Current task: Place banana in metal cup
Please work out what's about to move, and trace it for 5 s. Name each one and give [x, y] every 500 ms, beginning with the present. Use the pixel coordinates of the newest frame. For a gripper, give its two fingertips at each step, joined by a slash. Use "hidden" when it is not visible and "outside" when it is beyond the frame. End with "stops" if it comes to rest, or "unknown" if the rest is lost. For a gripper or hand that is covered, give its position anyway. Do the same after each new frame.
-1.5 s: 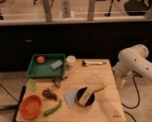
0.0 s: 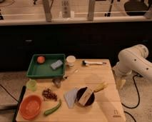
robot's right gripper: [118, 88]/[114, 71] [116, 92]/[110, 75] [113, 93]/[108, 77] [111, 93]/[105, 77] [109, 93]/[103, 78] [107, 92]/[101, 78] [106, 93]/[100, 79] [107, 93]/[100, 79] [107, 93]/[101, 80] [108, 93]/[103, 82] [108, 92]/[104, 84]

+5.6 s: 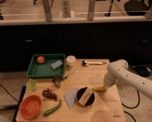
yellow banana: [100, 89] [96, 87] [91, 86] [87, 86] [84, 86] [82, 87] [81, 88] [80, 90] stops
dark round bowl: [85, 97] [85, 97] [85, 97] [85, 97] [85, 97] [85, 98] [85, 99] stops
wooden block: [85, 97] [85, 97] [85, 97] [85, 97] [85, 97] [85, 98] [85, 99] stops
robot's right gripper: [105, 88]/[105, 86] [101, 86]/[101, 84] [96, 85]/[95, 83] [93, 87]/[91, 84] [90, 87]/[89, 85] [90, 90]/[86, 84] [89, 92]/[83, 84] [86, 90]/[83, 86] [82, 89]/[81, 87] [79, 89]/[77, 87] [75, 88]/[74, 88]

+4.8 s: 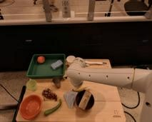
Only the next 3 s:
dark round bowl: [85, 100] [85, 100] [85, 100] [86, 101] [87, 103] stops
wooden block: [85, 100] [85, 100] [85, 100] [86, 101] [87, 103] stops
robot's right gripper: [76, 89]/[75, 88] [76, 89]/[74, 87] [80, 93]/[73, 83] [82, 94]/[75, 81] [83, 93]/[75, 80] [82, 93]/[75, 81] [81, 94]/[76, 85]

